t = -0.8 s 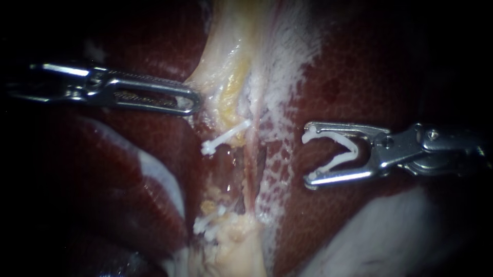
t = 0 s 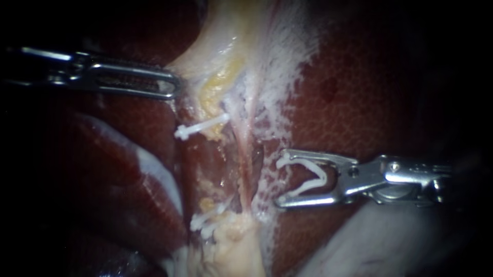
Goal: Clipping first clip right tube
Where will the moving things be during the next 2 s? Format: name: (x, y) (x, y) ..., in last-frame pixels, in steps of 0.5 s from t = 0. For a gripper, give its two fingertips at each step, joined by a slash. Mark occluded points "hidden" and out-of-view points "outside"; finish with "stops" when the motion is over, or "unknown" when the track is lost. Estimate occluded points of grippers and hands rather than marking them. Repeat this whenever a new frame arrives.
open white surgical clip: (302, 177) (266, 184) (246, 194) (244, 209) (242, 218)
closed white surgical clip: (202, 126) (184, 114) stops
pale gallbladder tissue: (221, 60) (210, 55) stops
left gripper: (179, 80)/(176, 92) (163, 65)/(160, 77) stops
right gripper: (280, 152)/(275, 204) (246, 160)/(240, 209) (227, 170)/(220, 215) (224, 185)/(216, 231) (223, 194)/(214, 240)

